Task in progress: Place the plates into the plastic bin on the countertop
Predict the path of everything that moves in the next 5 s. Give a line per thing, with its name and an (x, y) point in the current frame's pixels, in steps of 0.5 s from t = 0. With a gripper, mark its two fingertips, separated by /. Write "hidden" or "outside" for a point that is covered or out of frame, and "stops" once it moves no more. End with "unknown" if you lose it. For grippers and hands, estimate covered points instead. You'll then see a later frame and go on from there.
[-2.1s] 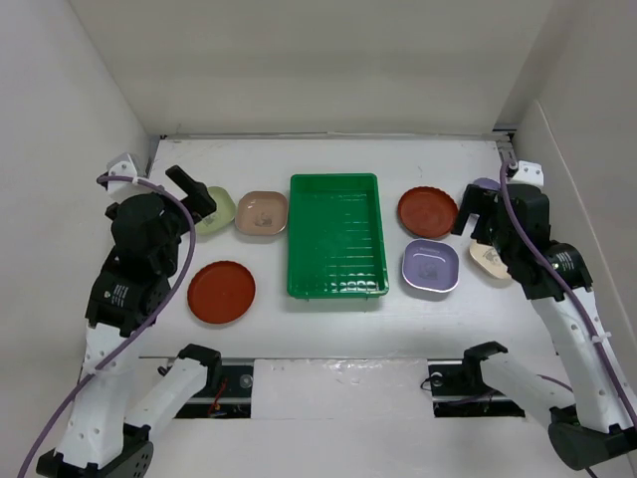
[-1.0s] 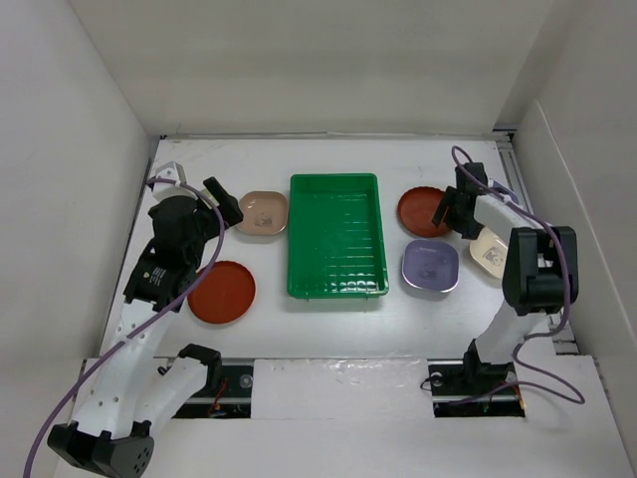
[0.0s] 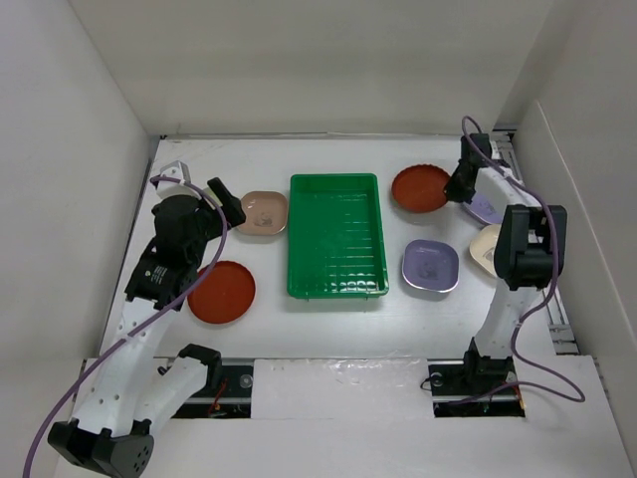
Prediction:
round red plate: (421, 188) (347, 180) (337, 223) (344, 229) stops
round red plate: (221, 292) (221, 292) (221, 292) (221, 292) (221, 292) (221, 292) (221, 292) (221, 292) (224, 294) (220, 250) (277, 226)
robot's left gripper: (200, 215)/(237, 199) (177, 224)/(207, 199) (155, 239)/(178, 205) (182, 274)/(202, 240) (201, 303)/(219, 270) (210, 310)/(228, 277) (244, 254)/(275, 236) (240, 275)/(263, 263) (250, 273)/(251, 273) (238, 219)/(239, 218) (356, 186)/(357, 185)
robot's right gripper: (450, 199)/(450, 199) (382, 178)/(382, 178) (366, 215)/(366, 215) (343, 194)/(376, 191) (343, 203)/(375, 195) (346, 207)/(376, 199) (346, 208)/(376, 201) (347, 208)/(376, 200) (346, 208)/(376, 200) (357, 199)/(389, 192) (445, 155)/(484, 162)

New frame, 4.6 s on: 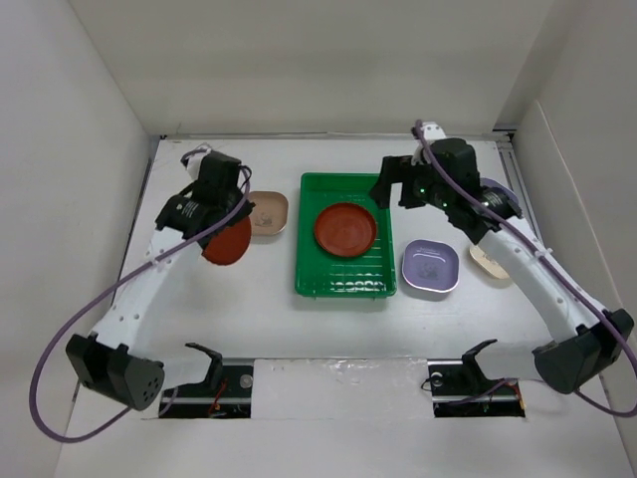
round red plate: (226, 237) (292, 223) (336, 219) (345, 229) stops
light green square plate: hidden hidden (208, 210) (208, 210) (208, 210) (208, 210) (205, 208) (200, 203) (280, 179) (345, 198) (347, 220)
robot's left gripper: (246, 207)/(248, 206) (357, 197)/(358, 197) (368, 204)/(369, 204) (357, 213)/(391, 211) (274, 148)/(309, 130) (157, 207)/(179, 177) (184, 234)/(195, 219) (186, 224)/(187, 223) (257, 162)/(258, 161) (324, 213)/(325, 212) (310, 215)/(342, 201)
robot's right gripper: (371, 191)/(404, 187) (457, 156)/(496, 164) (464, 156)/(503, 166) (461, 159)/(499, 169) (446, 168)/(483, 175) (420, 178)/(456, 180) (408, 183)/(444, 182) (411, 182)/(447, 181) (414, 181)/(451, 181) (420, 181)/(457, 181) (421, 182)/(458, 182)

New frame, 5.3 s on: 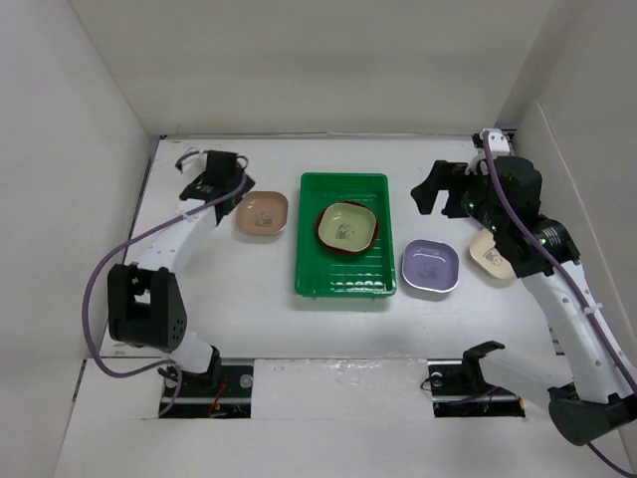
brown square plate: (262, 213) (262, 213) (247, 198) (339, 184) (344, 212) (346, 225) stops
purple square plate: (430, 266) (430, 266) (430, 266) (430, 266) (430, 266) (430, 266) (430, 266) (431, 251) (430, 221) (367, 211) (347, 223)
cream square plate: (499, 252) (499, 252) (499, 252) (499, 252) (499, 252) (499, 252) (499, 252) (503, 252) (513, 253) stops
robot's left gripper: (220, 212)/(245, 186) (223, 233)/(241, 216) (229, 216)/(230, 215) (314, 193)/(315, 193) (323, 222)/(334, 221) (318, 201)/(353, 198) (299, 206)/(335, 203) (297, 212)/(333, 209) (280, 210)/(316, 202) (258, 209)/(292, 193) (252, 214)/(286, 197)
robot's right gripper: (412, 190)/(448, 189) (404, 192)/(439, 190) (403, 192)/(437, 190) (413, 189)/(449, 189) (421, 189)/(458, 189) (418, 231)/(450, 240) (406, 237)/(433, 249) (412, 230)/(414, 231) (409, 204)/(409, 204) (344, 201)/(344, 201) (313, 215)/(342, 210)

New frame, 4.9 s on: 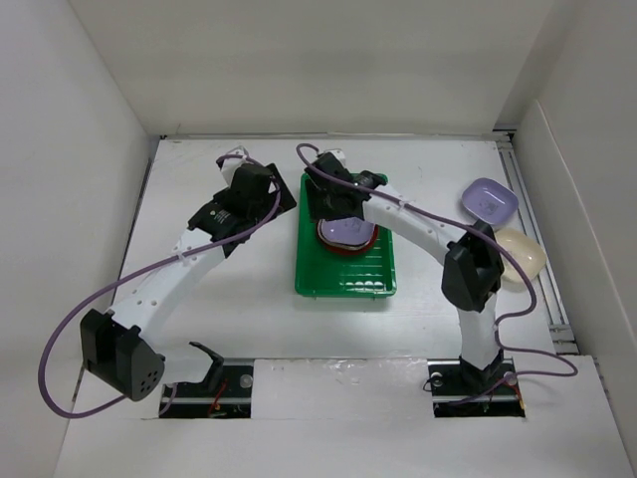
purple square plate: (490, 201) (490, 201) (488, 204) (467, 206) (400, 199) (346, 220) stops
cream square plate: (516, 254) (515, 254) (515, 254) (527, 274) (561, 327) (561, 327) (561, 327) (561, 327) hidden (561, 327) (561, 327)
robot's left gripper: (254, 213)/(287, 196) (251, 219)/(285, 203) (260, 223)/(295, 211) (264, 222)/(298, 210) (236, 222)/(269, 204) (225, 223)/(258, 204) (220, 224)/(254, 206) (221, 226)/(256, 210) (234, 229)/(268, 216) (240, 229)/(274, 218) (243, 230)/(277, 220)
robot's right gripper: (316, 216)/(341, 212) (396, 162)/(430, 169) (449, 194)/(477, 204) (455, 201)/(455, 201) (366, 179)/(366, 179) (320, 214)/(320, 214) (313, 232)/(343, 216) (398, 216)/(435, 222) (478, 247)/(502, 278) (528, 272)/(539, 308) (527, 270)/(547, 301)

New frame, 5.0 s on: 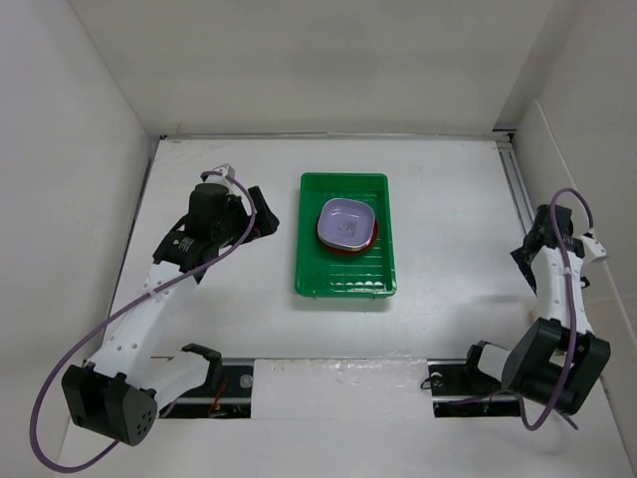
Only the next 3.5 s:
cream square plate: (561, 327) hidden (561, 327) (512, 263) (395, 195) (360, 207) (349, 221) (346, 223)
robot's left gripper: (243, 230)/(277, 220) (237, 226)/(271, 216) (235, 226)/(269, 216) (232, 225)/(267, 215) (208, 230)/(241, 212) (197, 233)/(228, 211) (196, 233)/(227, 211) (162, 216)/(195, 189)
robot's right gripper: (527, 270)/(547, 301) (515, 282)/(538, 309) (512, 286)/(532, 306) (500, 266)/(500, 266) (372, 149)/(372, 149) (336, 220)/(336, 220) (308, 214)/(339, 197) (405, 210)/(448, 205)

